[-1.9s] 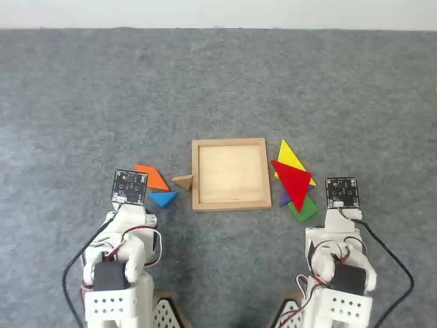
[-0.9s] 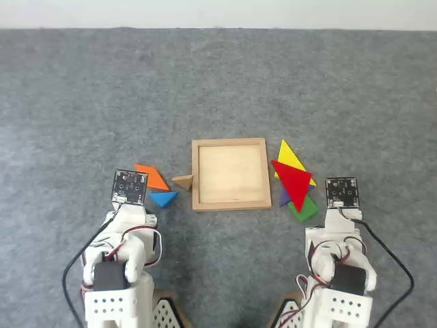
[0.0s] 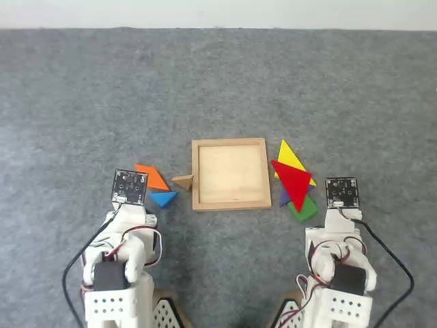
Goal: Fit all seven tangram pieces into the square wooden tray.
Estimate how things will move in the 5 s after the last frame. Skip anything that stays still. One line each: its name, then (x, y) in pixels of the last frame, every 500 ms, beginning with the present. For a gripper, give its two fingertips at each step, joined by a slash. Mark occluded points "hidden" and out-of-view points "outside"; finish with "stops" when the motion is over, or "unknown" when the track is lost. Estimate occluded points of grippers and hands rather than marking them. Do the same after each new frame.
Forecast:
right gripper: (332, 231)/(328, 231) (318, 230)/(313, 230) (323, 223)/(319, 224) (319, 198)/(315, 200) (301, 169)/(297, 170) (292, 172)/(288, 174) (291, 174)/(286, 176) (295, 174)/(290, 176) (299, 174)/(295, 176) (301, 177)/(297, 179) (302, 177)/(298, 179)

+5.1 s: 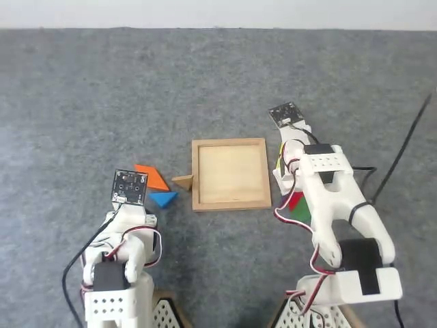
large red triangle: (300, 184) (300, 188) (316, 208) (325, 217) (325, 216) (330, 212) (338, 206) (342, 203) stops
right gripper: (302, 177)/(298, 179) (302, 176)/(298, 178) (317, 194)/(313, 195) (325, 212)/(321, 213) (324, 212)/(320, 213) (330, 206)/(323, 206) (341, 196)/(329, 194) (348, 187)/(337, 184) (339, 194)/(325, 189) (334, 199)/(317, 192) (335, 201)/(318, 193)

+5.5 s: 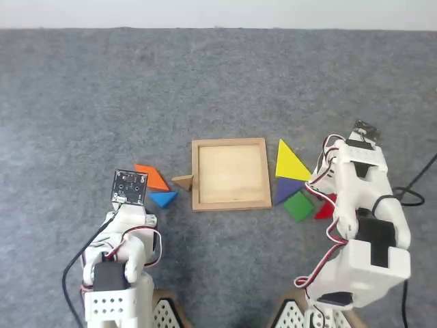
large red triangle: (341, 203) (338, 203) (335, 203) (333, 203) (333, 203) (334, 201) (332, 200) (326, 198) (320, 197) (318, 196) (313, 195)
green square: (299, 206) (299, 206) (299, 206) (298, 207) (298, 207) (297, 207) (297, 207) (294, 207) (291, 208) stops
right gripper: (336, 204)/(318, 195) (335, 205)/(317, 197) (333, 206)/(315, 199) (327, 192)/(309, 186) (333, 198)/(314, 192) (334, 205)/(316, 200) (332, 205)/(314, 200) (326, 203)/(308, 198) (315, 195)/(298, 193) (320, 198)/(303, 196) (331, 205)/(314, 201)

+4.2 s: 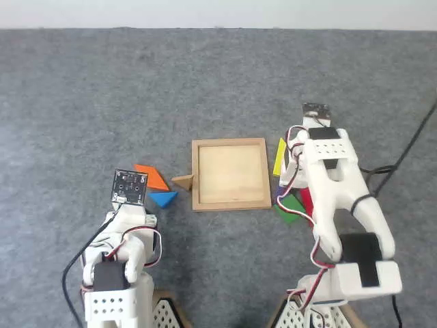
large red triangle: (318, 196) (318, 196) (304, 191) (282, 183) (260, 175) (247, 173) (237, 173) (231, 173) stops
large yellow triangle: (290, 165) (290, 165) (289, 163) (288, 161) (288, 158) hidden hidden hidden (287, 155) stops
purple triangle: (285, 187) (285, 187) (283, 186) (280, 185) (277, 183) (271, 181) (265, 178) (249, 168) (249, 168) (251, 168) (266, 170)
green square: (290, 208) (290, 208) (288, 210) (285, 213) (283, 215) stops
square wooden tray: (231, 174) (231, 174) (230, 174) (230, 174) (229, 174) (226, 174) (223, 174) (217, 173) stops
small brown triangle: (184, 181) (184, 181) (184, 181) (183, 180) (182, 180) (178, 181) (173, 182) (167, 181) stops
right gripper: (311, 192)/(294, 191) (327, 202)/(310, 199) (325, 201)/(309, 198) (313, 192)/(296, 190) (300, 182)/(284, 183) (290, 180)/(275, 182) (282, 180)/(266, 182) (281, 163)/(266, 165) (259, 160)/(244, 164) (257, 159)/(242, 163) (273, 156)/(258, 159)

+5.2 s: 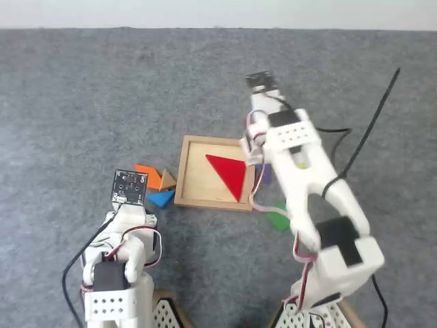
large red triangle: (231, 173) (231, 173) (213, 171) (194, 171) stops
large yellow triangle: (287, 155) (287, 155) (287, 155) (287, 155) (287, 155) (287, 155) hidden (287, 155) (290, 156) (296, 164) (302, 172)
purple triangle: (266, 170) hidden hidden (237, 169) stops
right gripper: (272, 154)/(257, 159) (263, 174)/(248, 178) (235, 174)/(221, 182) (209, 177)/(196, 187) (250, 154)/(236, 161) (291, 148)/(277, 156) (286, 157)/(273, 167) (286, 157)/(273, 168) (290, 155)/(276, 165) (298, 159)/(284, 168) (305, 169)/(292, 179)

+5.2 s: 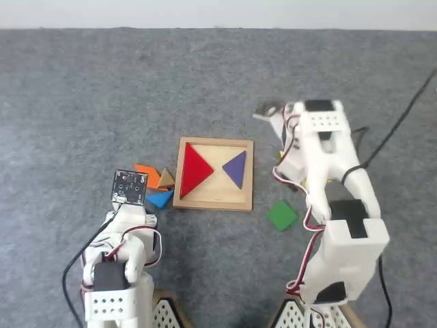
large yellow triangle: (302, 172) hidden hidden hidden hidden hidden (299, 169) hidden (299, 167) (299, 154) (294, 139)
right gripper: (305, 178)/(293, 190) (304, 187)/(293, 199) (304, 183)/(291, 195) (306, 177)/(292, 188) (303, 177)/(288, 187) (299, 170)/(283, 177) (295, 166)/(279, 171) (293, 177)/(278, 183) (296, 176)/(281, 181) (303, 158)/(288, 162) (305, 141)/(289, 142)

